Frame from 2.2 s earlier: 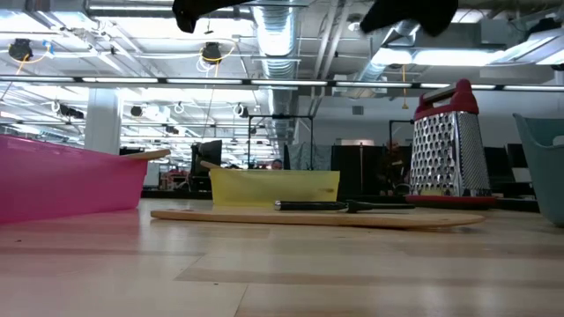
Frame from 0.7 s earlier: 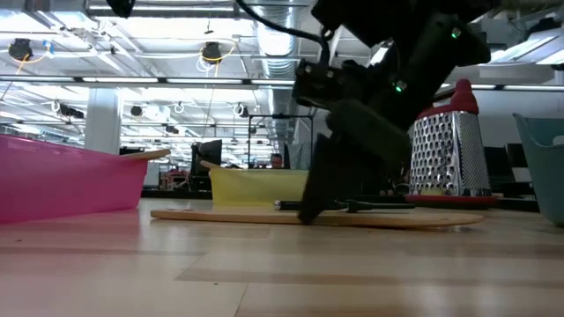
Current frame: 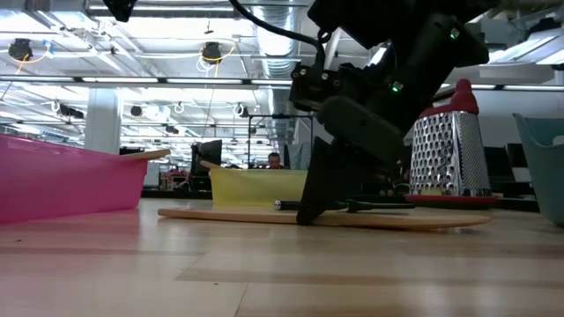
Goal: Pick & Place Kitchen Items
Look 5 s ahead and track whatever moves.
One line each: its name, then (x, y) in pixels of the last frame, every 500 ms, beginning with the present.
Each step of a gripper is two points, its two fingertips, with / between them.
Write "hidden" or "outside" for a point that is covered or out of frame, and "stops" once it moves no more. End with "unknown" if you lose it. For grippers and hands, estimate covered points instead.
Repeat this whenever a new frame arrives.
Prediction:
wooden spoon: (330, 219) (337, 203) (328, 100) hidden hidden hidden hidden hidden hidden (425, 1) (357, 9)
robot's right gripper: (311, 241)/(314, 238) (304, 205)/(308, 204) (290, 99)/(294, 104) (303, 7)/(306, 16) outside outside outside outside outside outside outside

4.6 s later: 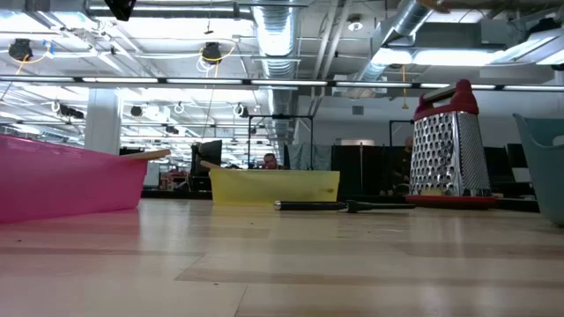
wooden spoon: (425, 1) (340, 11) (294, 64) (279, 121) (280, 137) (283, 147) (285, 160) (283, 181) (282, 194) stops
robot's left gripper: outside outside outside outside outside outside outside outside outside (181, 3)/outside outside
robot's right gripper: outside outside (283, 63)/(288, 64) (269, 117)/(274, 118) (273, 128)/(278, 129) (275, 149)/(279, 150) (279, 153)/(283, 154) (278, 152)/(287, 155) (298, 87)/(308, 95) (355, 131)/(358, 136) (343, 212)/(347, 207)

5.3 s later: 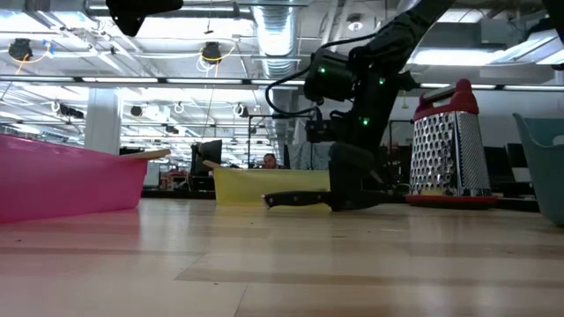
black-handled knife: (335, 199) (324, 155) hidden hidden hidden hidden hidden hidden hidden hidden hidden
robot's right gripper: (335, 215)/(339, 210) (320, 172)/(322, 172) outside outside outside outside outside outside outside outside outside

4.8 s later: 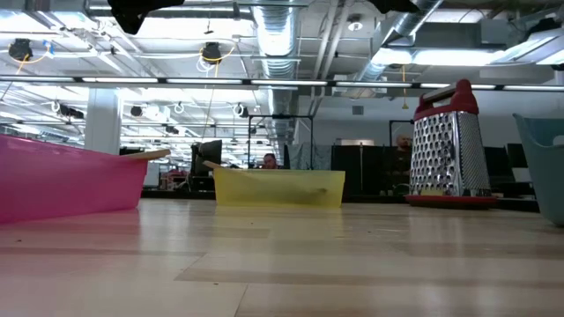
black-handled knife: hidden hidden hidden hidden hidden hidden hidden hidden (539, 36) (560, 74) hidden
robot's right gripper: outside outside outside outside outside outside outside outside (560, 32)/outside outside outside

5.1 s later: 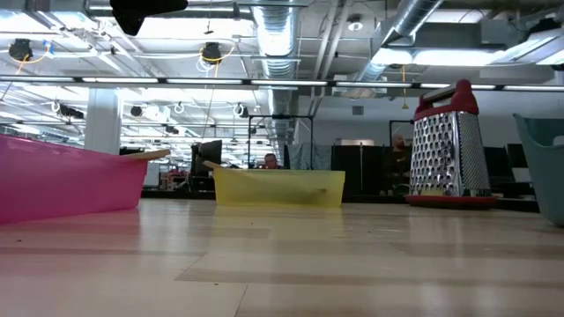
robot's left gripper: outside outside outside outside outside outside outside outside outside outside (119, 1)/(119, 1)
robot's right gripper: outside outside outside outside outside outside outside outside outside outside (456, 11)/(456, 11)

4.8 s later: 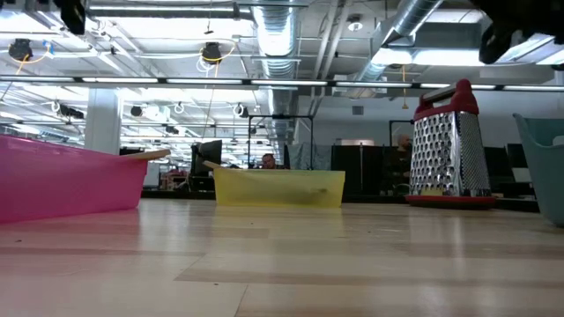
robot's left gripper: outside (126, 31)/(126, 31) (131, 65)/(131, 65) (137, 71)/(137, 71) (117, 56)/(117, 56) (142, 79)/(142, 79) (150, 88)/(150, 88) (129, 37)/(128, 37) (89, 4)/(88, 3) (93, 5)/(91, 3) (97, 6)/(95, 5)
robot's right gripper: outside (456, 22)/(455, 22) (452, 48)/(452, 49) (453, 51)/(450, 55) (453, 51)/(450, 55) (453, 51)/(450, 55) (453, 51)/(450, 55) (453, 57)/(450, 61) stops

